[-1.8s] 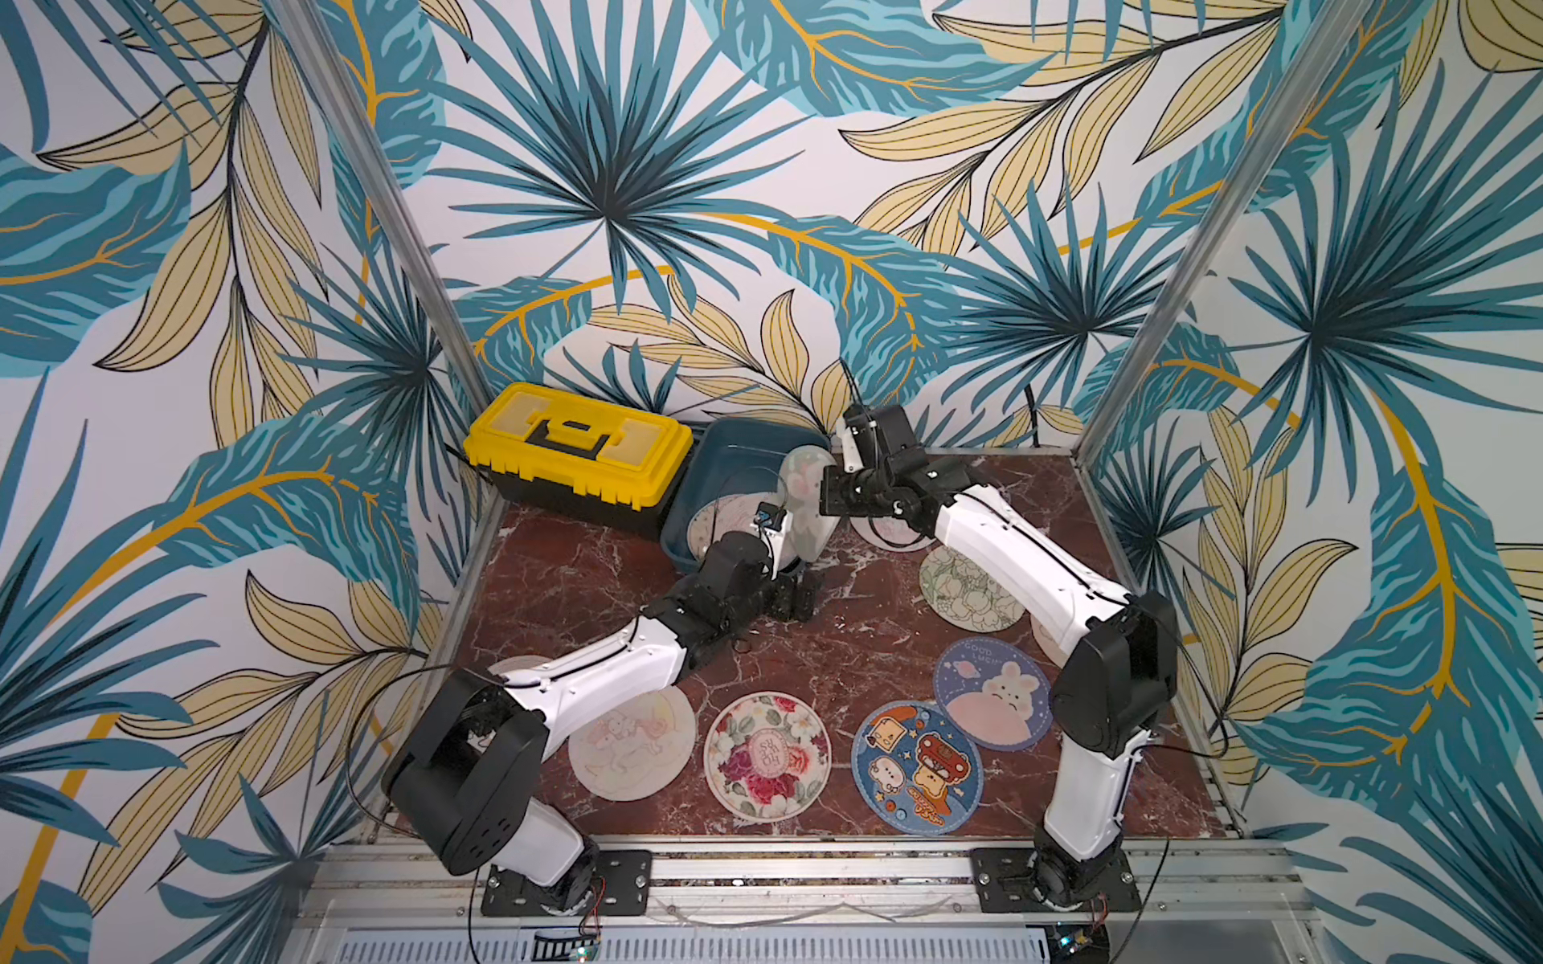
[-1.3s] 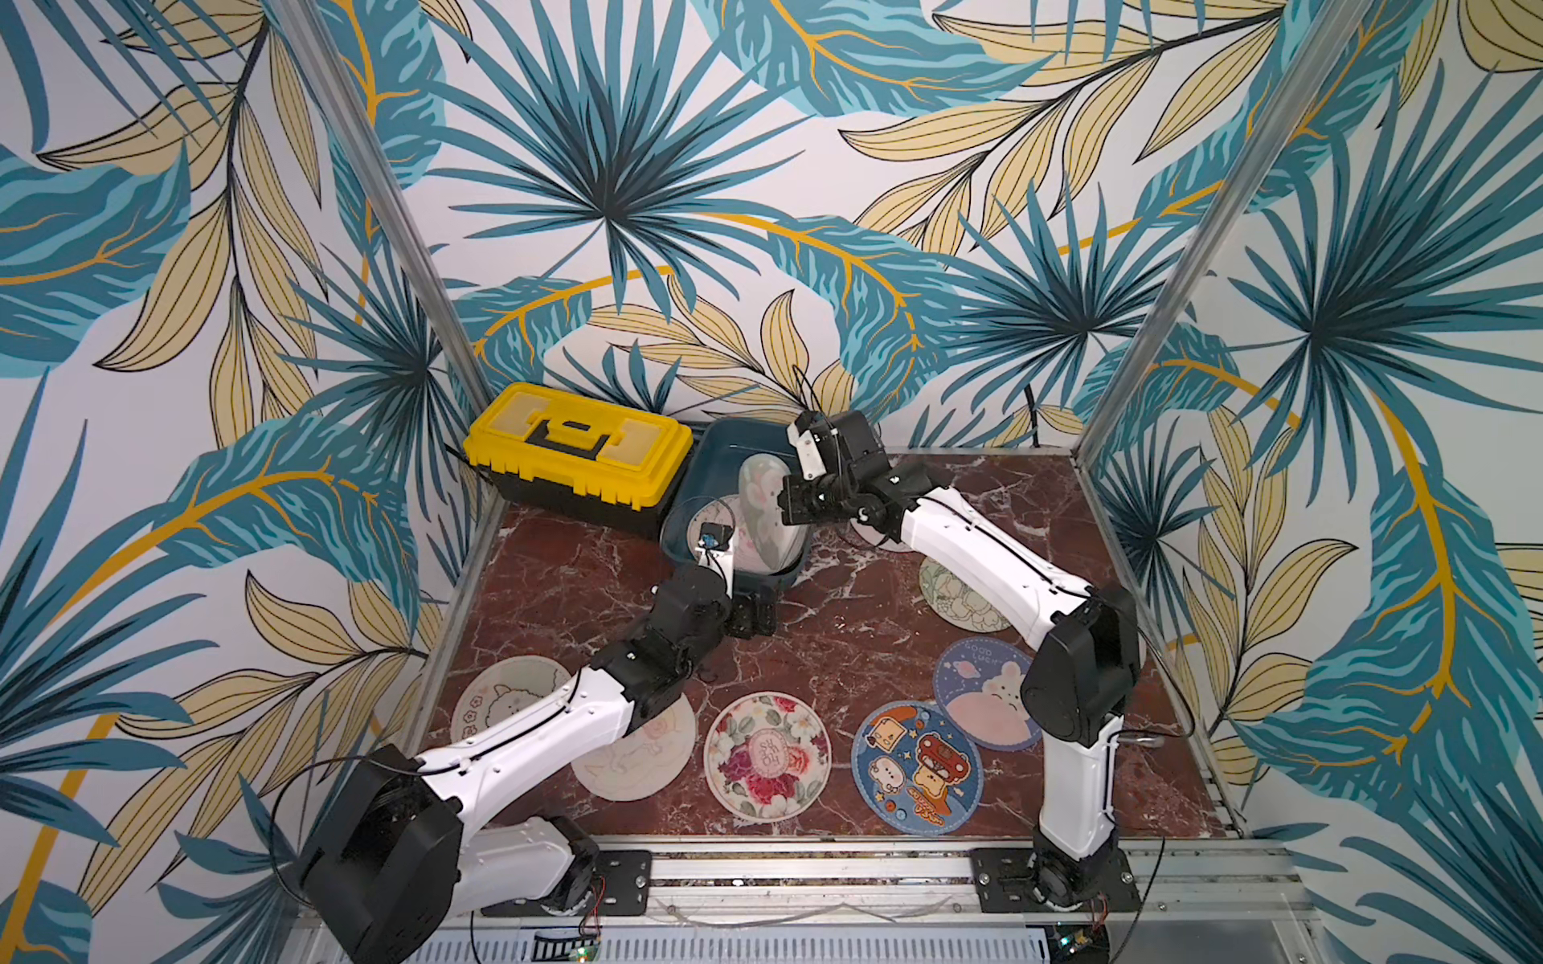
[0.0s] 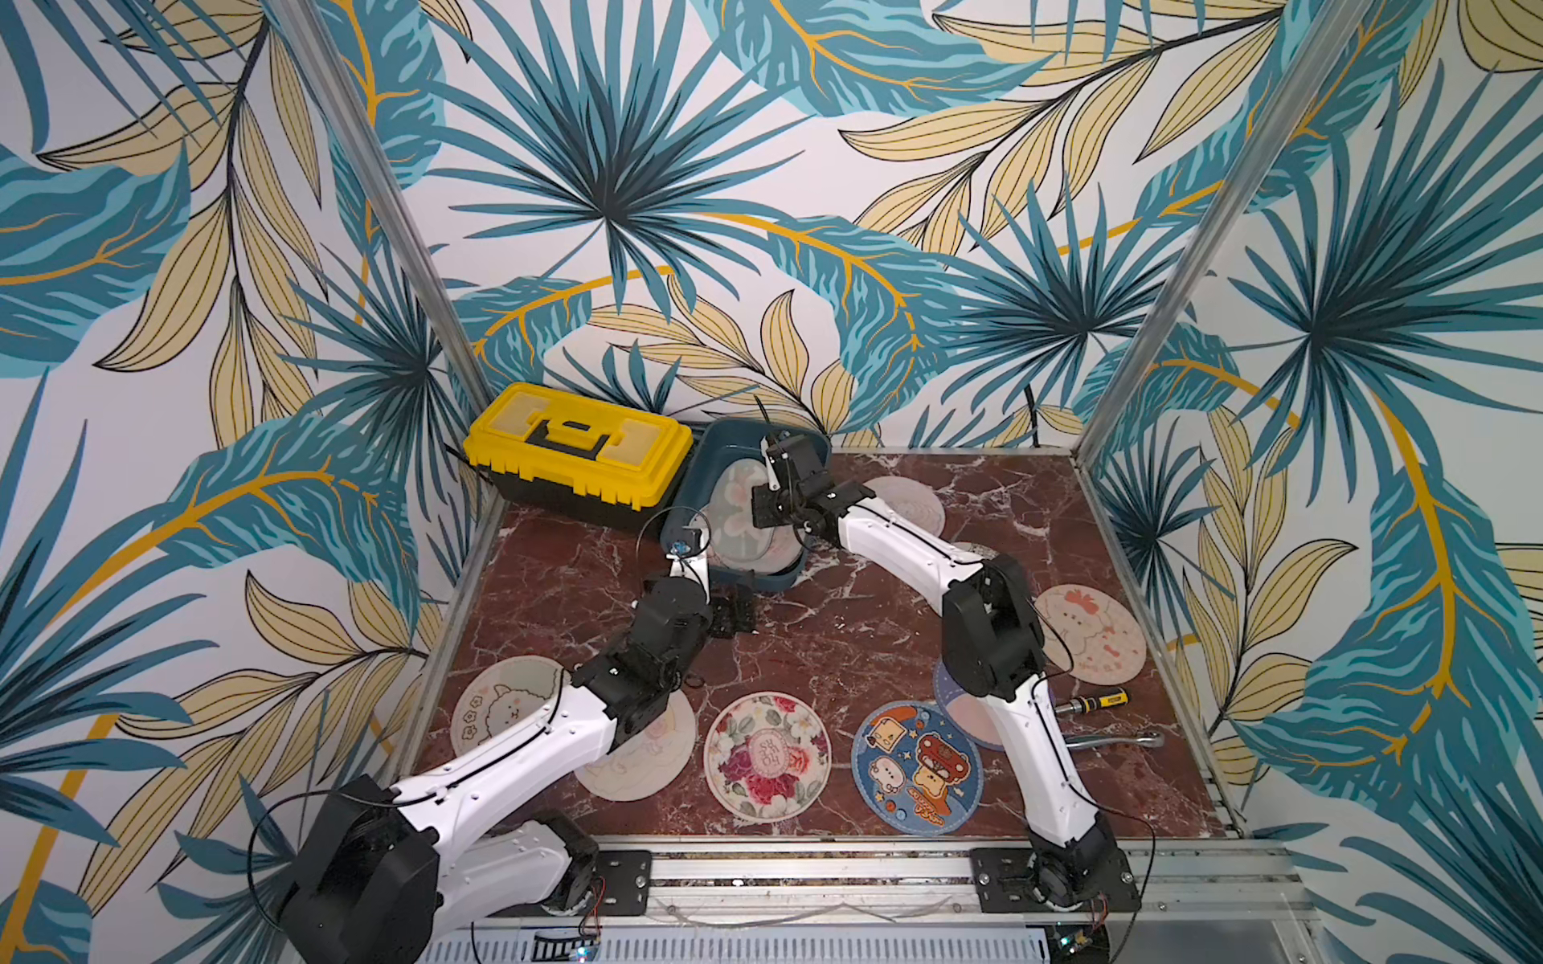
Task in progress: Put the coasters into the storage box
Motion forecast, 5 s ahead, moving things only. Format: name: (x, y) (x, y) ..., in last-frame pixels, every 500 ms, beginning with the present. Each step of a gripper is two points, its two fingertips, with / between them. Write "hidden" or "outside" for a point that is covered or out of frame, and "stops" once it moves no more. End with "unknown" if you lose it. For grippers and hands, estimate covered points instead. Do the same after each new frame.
robot's left gripper: (687, 568)/(750, 574) (682, 575)/(744, 576) (679, 601)/(739, 601) (682, 605)/(743, 605) (689, 636)/(749, 637) (702, 698)/(762, 707) (694, 744)/(755, 761) stops
robot's right gripper: (760, 500)/(762, 500) (754, 513)/(773, 510) (755, 516)/(783, 511) (772, 517)/(803, 512) (798, 576)/(827, 570) (824, 657)/(853, 652) (818, 700)/(847, 693) (808, 719)/(837, 712) (798, 731)/(827, 723) (795, 735)/(817, 730) (791, 736)/(807, 732)

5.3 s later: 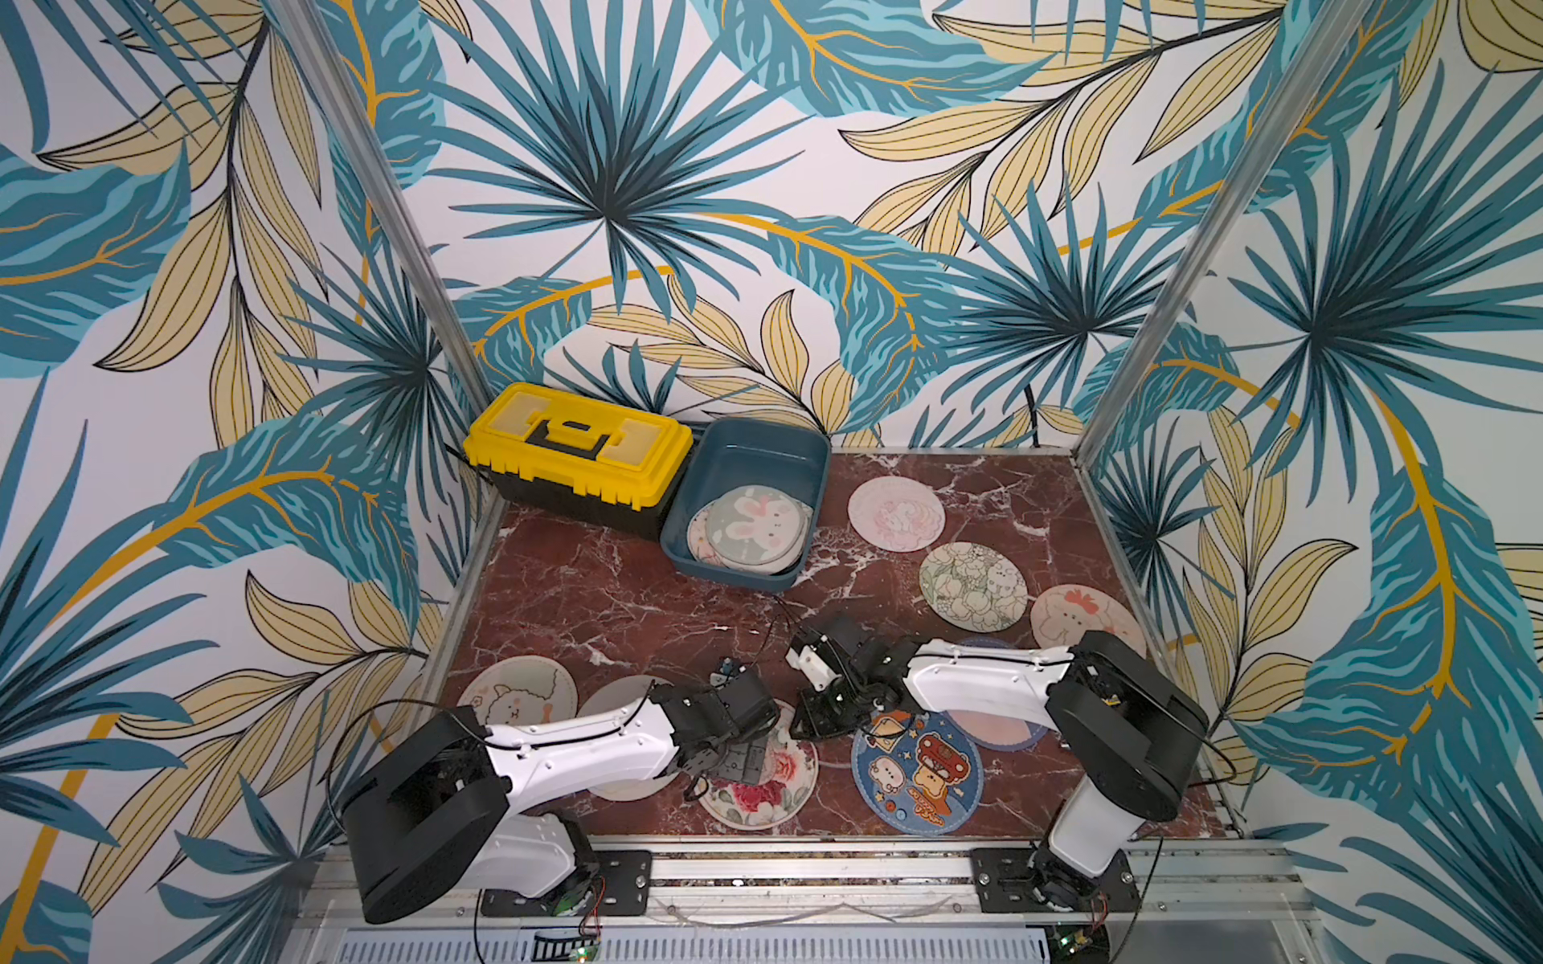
red rose floral coaster: (755, 762) (752, 759) (756, 718) (765, 661) (763, 581) (755, 523) (741, 507) (743, 517) (744, 526) (751, 532) (762, 535)
robot's left gripper: (687, 744)/(750, 758) (687, 744)/(750, 758) (689, 731)/(751, 746) (700, 661)/(764, 671) (671, 605)/(734, 603) (642, 577)/(702, 566) (648, 578)/(707, 568) stops
robot's right gripper: (791, 735)/(802, 733) (789, 733)/(791, 733) (787, 702)/(788, 701) (783, 641)/(785, 640) (780, 572)/(782, 572) (763, 500)/(764, 500) (736, 493)/(738, 493) (757, 504)/(758, 504) (760, 532)/(783, 530) (772, 543)/(797, 539) (796, 567)/(822, 559)

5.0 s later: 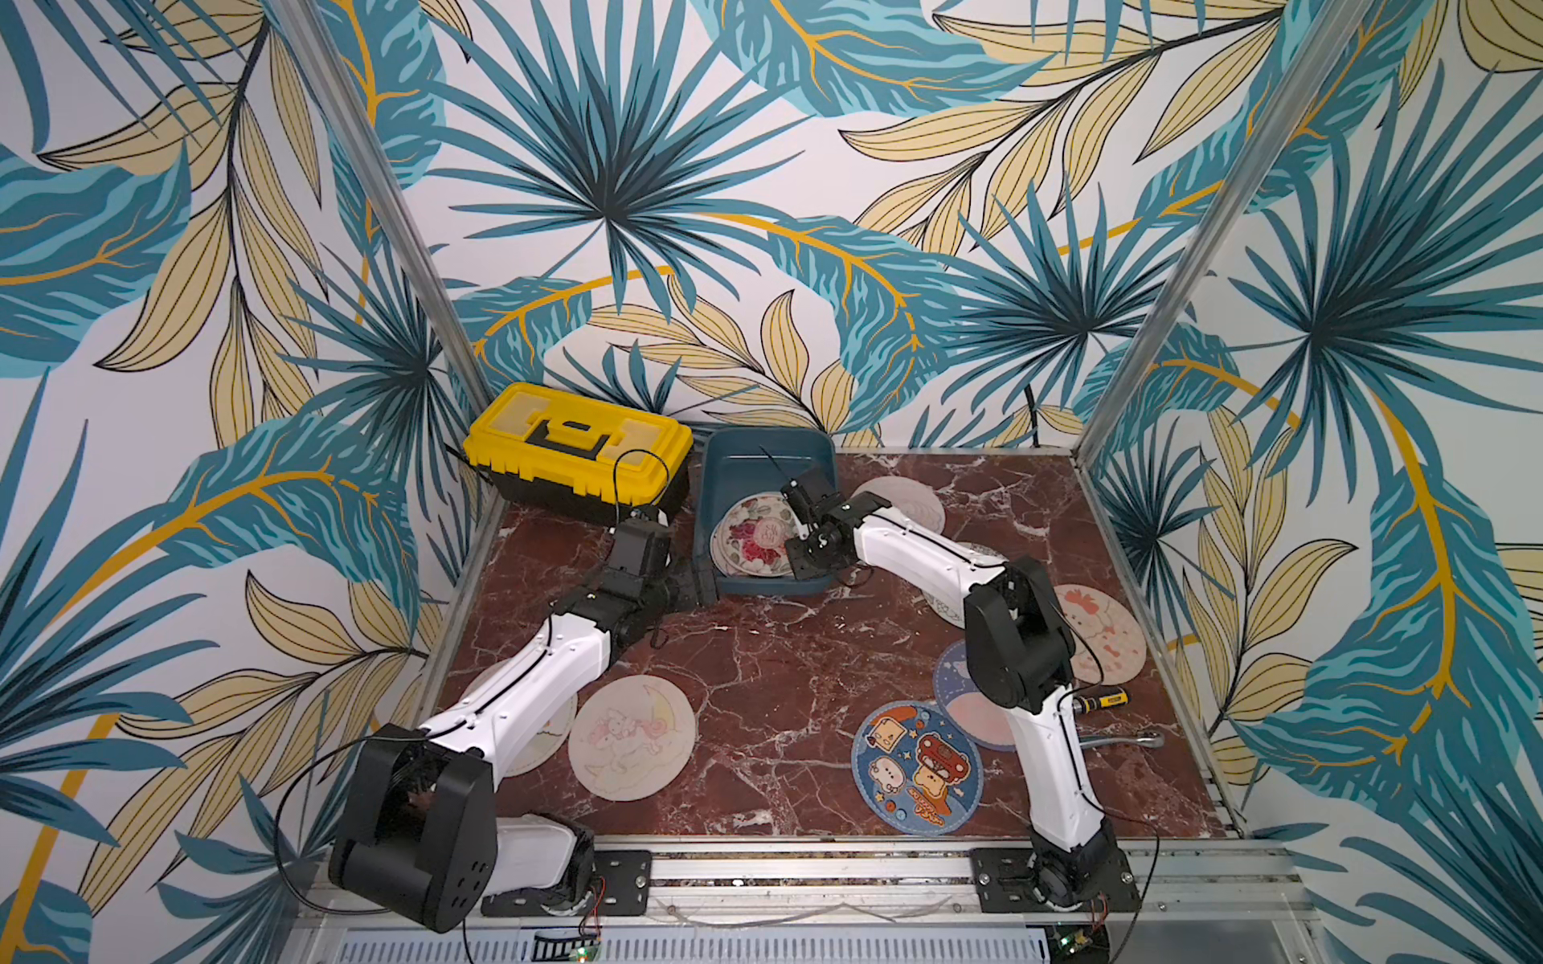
pale pink pastel coaster: (632, 737) (632, 737) (632, 737) (632, 737) (632, 737) (632, 737) (630, 737) (664, 690) (715, 629) (729, 596) (733, 585)
robot's left gripper: (655, 584)/(712, 572) (646, 620)/(704, 603) (644, 658)/(703, 640) (646, 698)/(705, 681) (640, 725)/(695, 707) (643, 725)/(690, 710) (660, 717)/(667, 715) (687, 665)/(690, 665) (720, 601)/(722, 600) (735, 563)/(737, 563) (742, 556)/(744, 555)
robot's right gripper: (796, 567)/(822, 559) (818, 579)/(844, 570) (817, 557)/(846, 550) (817, 564)/(845, 556) (815, 568)/(844, 561) (817, 567)/(845, 560) (816, 568)/(844, 561) (808, 582)/(835, 575) (786, 600)/(810, 589) (754, 609)/(782, 594) (733, 597)/(753, 588)

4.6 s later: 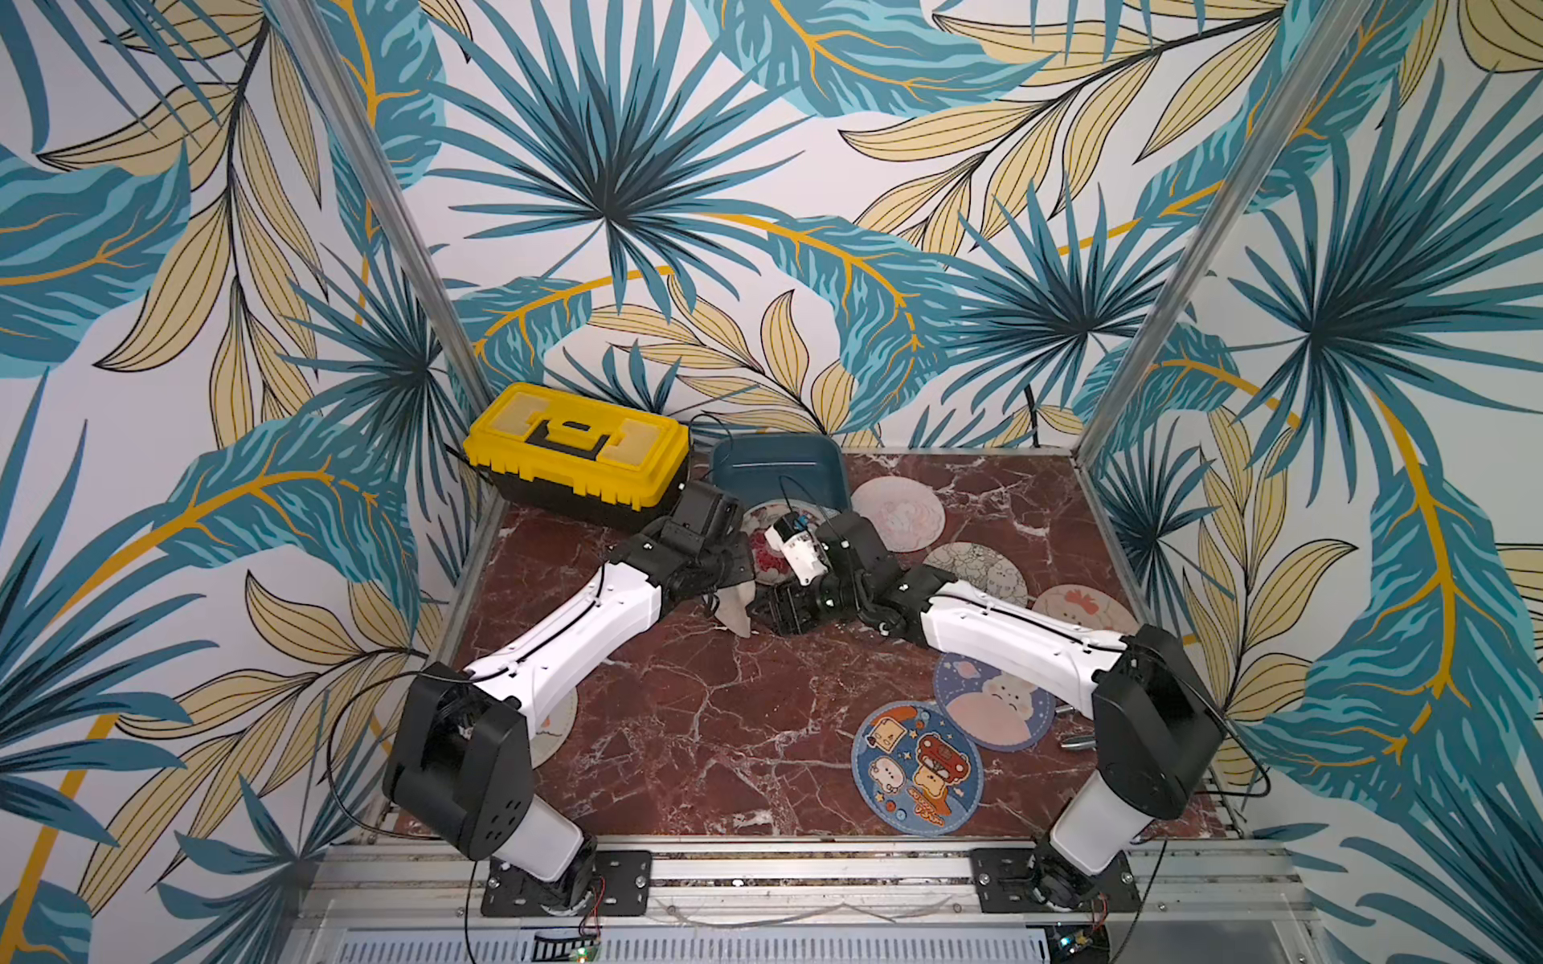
pale pink pastel coaster: (730, 590) (734, 584) (737, 577) (771, 545) (762, 517) (764, 513) (780, 531) (785, 538) stops
robot's left gripper: (738, 561)/(740, 561) (741, 556)/(743, 555) (698, 552)/(754, 536) (633, 557)/(695, 536) (626, 575)/(688, 555) (621, 583)/(682, 563) (615, 588)/(675, 566) (608, 603)/(668, 579) (609, 605)/(669, 580) (608, 607)/(667, 581) (597, 624)/(656, 595)
robot's right gripper: (748, 610)/(776, 596) (737, 593)/(748, 589) (749, 581)/(751, 580) (762, 544)/(764, 543) (757, 503)/(758, 502) (755, 510)/(756, 509) (796, 526)/(797, 526) (806, 552)/(821, 550) (803, 552)/(838, 550) (816, 548)/(856, 546) (810, 558)/(863, 550)

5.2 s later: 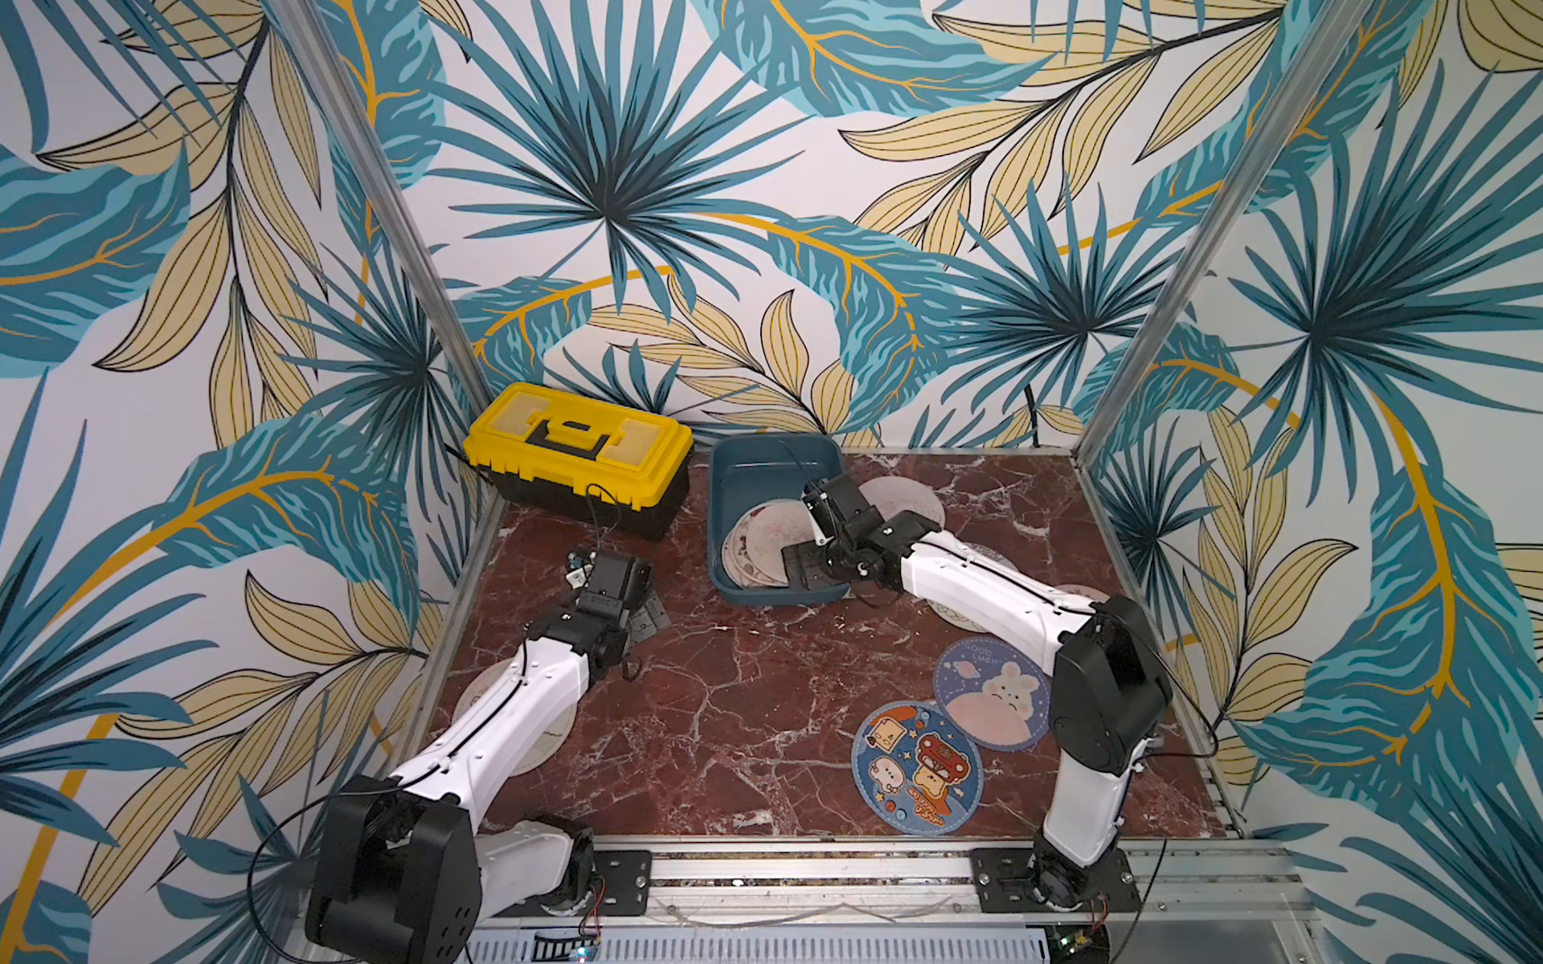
cream alpaca coaster: (514, 713) (514, 713) (514, 713) (514, 713) (514, 713) (514, 713) (518, 711) (576, 677) (629, 634) (651, 617) (661, 607)
robot's left gripper: (587, 639)/(646, 608) (557, 675)/(613, 634) (526, 715)/(579, 667) (535, 734)/(588, 690) (542, 731)/(584, 693) (560, 703)/(571, 693) (562, 700)/(563, 698) (614, 660)/(615, 659) (656, 610)/(657, 609) (673, 593)/(674, 592) (679, 587)/(680, 586)
robot's right gripper: (788, 570)/(841, 557) (733, 595)/(781, 572) (717, 606)/(763, 581) (712, 610)/(756, 585) (711, 612)/(755, 588) (712, 613)/(756, 589) (711, 615)/(755, 591) (707, 630)/(746, 602) (693, 625)/(731, 596) (679, 638)/(716, 609) (673, 614)/(697, 598)

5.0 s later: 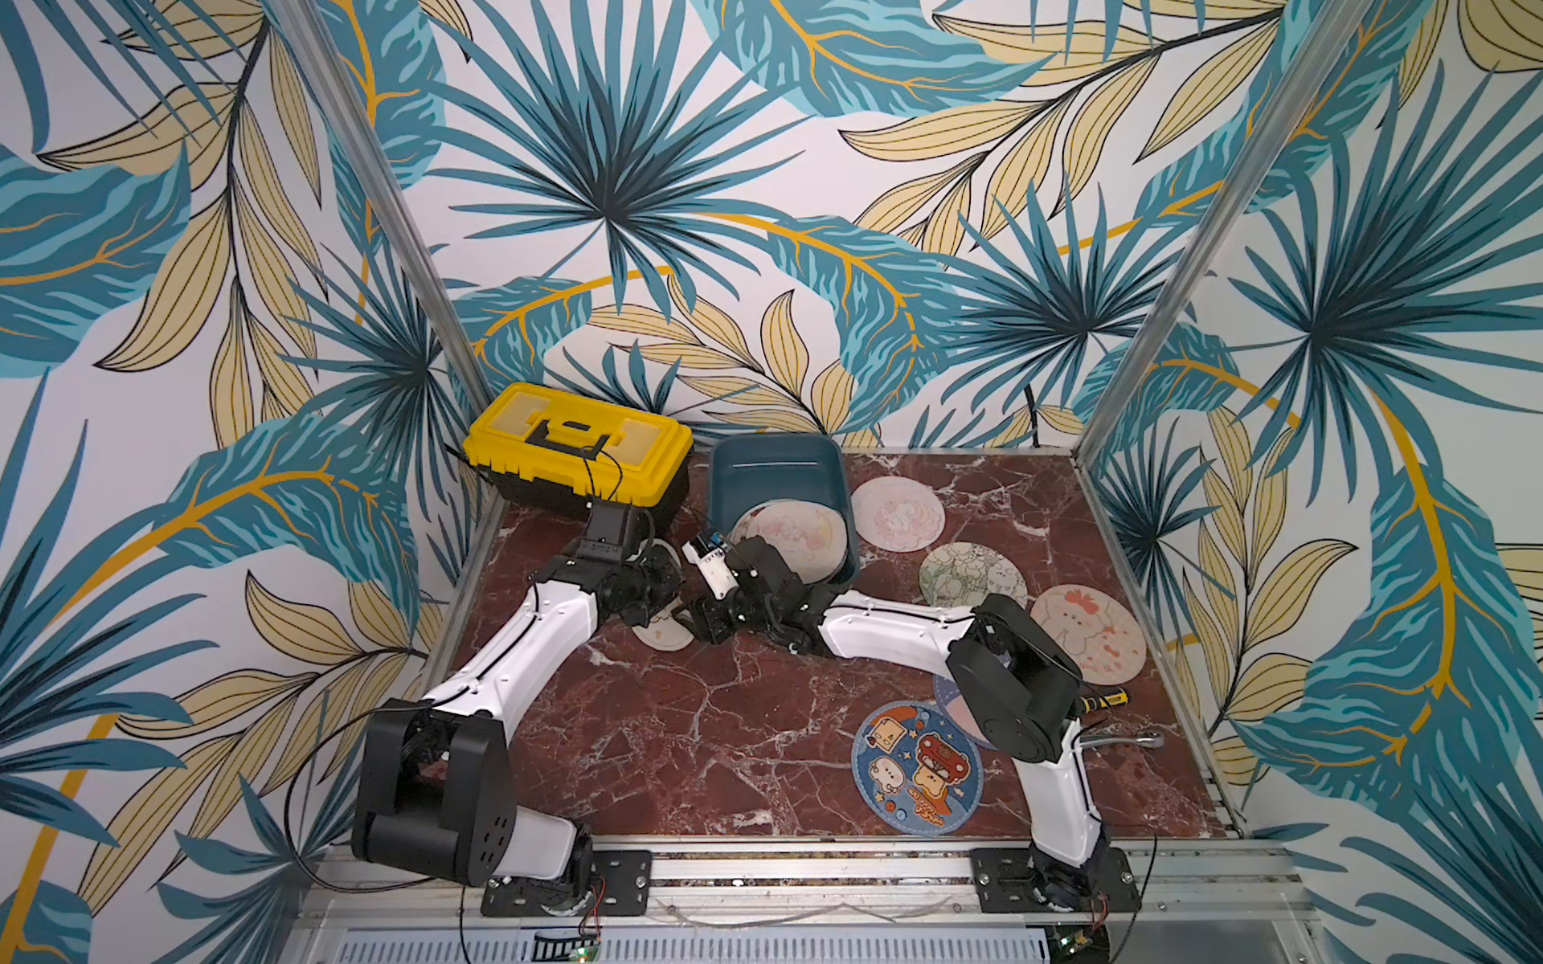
cream alpaca coaster: (661, 607) (665, 605) (686, 596) (715, 548) (754, 513) (748, 518) (762, 531) (782, 537) stops
robot's left gripper: (679, 587)/(680, 586) (670, 589)/(688, 575) (637, 586)/(685, 551) (636, 581)/(686, 549) (666, 575)/(717, 555) (693, 571)/(746, 562) (697, 576)/(751, 568) (699, 578)/(753, 570) (700, 581)/(754, 573) (714, 574)/(767, 569) (756, 582)/(809, 587)
robot's right gripper: (673, 614)/(697, 598) (680, 600)/(681, 599) (698, 594)/(699, 593) (716, 544)/(717, 544) (763, 493)/(765, 492) (756, 499)/(757, 499) (767, 510)/(768, 509) (798, 539)/(799, 539) (793, 545)/(814, 542) (809, 526)/(843, 522) (851, 539)/(890, 536)

